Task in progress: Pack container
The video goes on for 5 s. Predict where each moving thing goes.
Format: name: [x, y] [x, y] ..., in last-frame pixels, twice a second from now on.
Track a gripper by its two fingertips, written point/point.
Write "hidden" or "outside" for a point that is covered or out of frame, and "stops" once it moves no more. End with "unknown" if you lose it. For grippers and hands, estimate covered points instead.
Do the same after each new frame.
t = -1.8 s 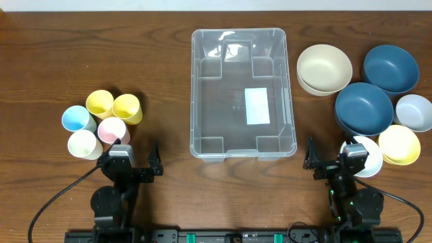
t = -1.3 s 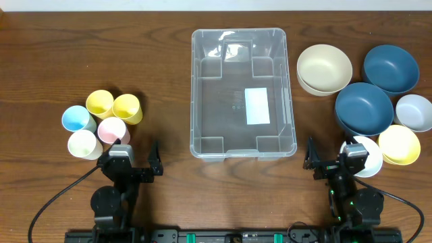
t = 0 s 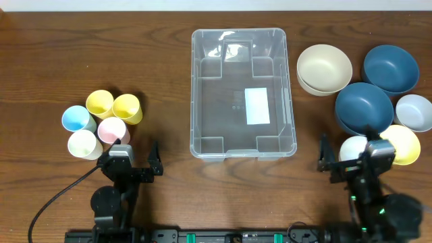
robot's right gripper: [322, 132]/[364, 125] [332, 127]/[371, 134] [359, 131]/[391, 157] [372, 150]/[394, 184] [367, 166]/[383, 200] [362, 157]/[376, 189] [354, 157]/[368, 188] [351, 155]/[366, 185] [363, 120]/[389, 144] [345, 106]/[372, 119] [336, 105]/[364, 117]

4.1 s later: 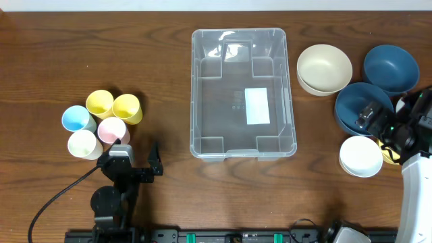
large blue bowl: [364, 109] [364, 109] [364, 109] [364, 110] [366, 110] [367, 111] [374, 100] [385, 79] [344, 74] [291, 73] [247, 73]
small white bowl: [360, 157] [360, 157] [360, 157] [360, 157] [360, 157] [360, 158] [358, 163] [356, 169] stops
small yellow bowl: [399, 144] [399, 144] [399, 144] [399, 145] [400, 147] [401, 148] [405, 154] [409, 160] stops
robot's right gripper: [362, 113]/[390, 134] [341, 106]/[367, 119] [335, 105]/[363, 116] [334, 110]/[364, 117] [331, 118]/[354, 123] [339, 119]/[349, 121] [348, 114]/[348, 114] [364, 77]/[364, 77] [255, 40]/[255, 40] [223, 78]/[223, 78] [221, 87]/[222, 87]

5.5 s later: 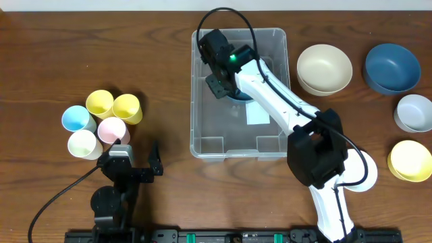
large cream bowl: [324, 70] [324, 70] [324, 70] [324, 70] [325, 69] [330, 69] [340, 7] [279, 33] [242, 58] [240, 72] [240, 74]
robot's right gripper: [220, 87]/[230, 82] [253, 30]/[291, 23] [329, 58]/[353, 73] [333, 77]/[351, 97] [332, 89]/[341, 100] [348, 90]/[348, 90] [355, 18]/[355, 18] [272, 46]/[272, 46] [268, 63]/[268, 63] [263, 67]/[269, 68] [284, 22]/[310, 32]

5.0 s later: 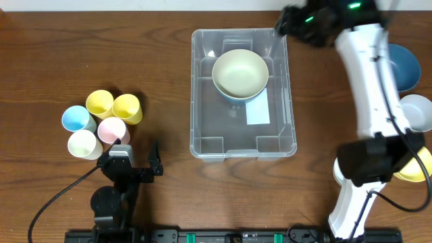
large blue bowl: [392, 69] [392, 69] [392, 69] [392, 69] [392, 69] [392, 69] [391, 69] [396, 66] [405, 61] [350, 12] [254, 31]
small grey bowl: [414, 113] [414, 113] [414, 113] [414, 113] [414, 114] [414, 115] [414, 115] [415, 118] [417, 123] stops
robot's right gripper: [277, 27]/[300, 35] [385, 47]/[410, 71] [377, 61]/[403, 82] [365, 66]/[398, 70] [358, 75]/[388, 75] [352, 84]/[380, 83] [358, 80]/[376, 79] [368, 79]/[373, 78] [380, 61]/[380, 61] [322, 5]/[322, 5] [224, 45]/[224, 45]

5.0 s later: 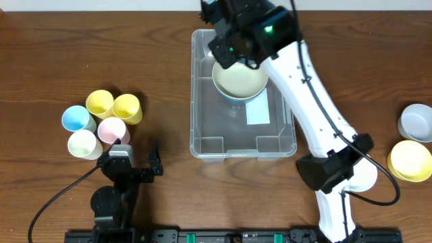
large blue bowl: [247, 32] [246, 59] [244, 66] [242, 72] stops
robot's right gripper: [223, 46]/[223, 46] [225, 70]/[225, 70] [221, 75]/[222, 74] [211, 79]/[237, 64] [225, 66]/[225, 66] [224, 83]/[224, 83] [223, 82]/[225, 81] [287, 56]/[329, 58] [371, 77]/[404, 102] [398, 83]/[428, 107] [404, 96]/outside

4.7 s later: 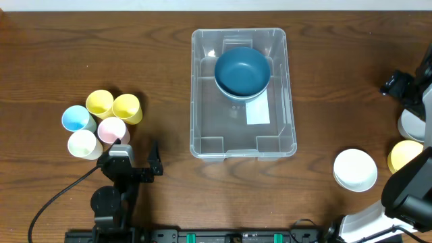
small grey bowl: [417, 123] [417, 123] [417, 124] [417, 127] [404, 123] [338, 95] [273, 70] [239, 99] [227, 112] [223, 115] [223, 117]
robot's right gripper: [390, 92]/[420, 112] [403, 101]/[431, 123] [391, 108]/[414, 126] [401, 116]/[404, 118] [406, 109]/[406, 109] [364, 27]/[364, 27] [249, 71]/[249, 71] [219, 105]/[219, 105] [207, 120]/[207, 120] [205, 119]/[205, 119] [206, 116]/[214, 112]

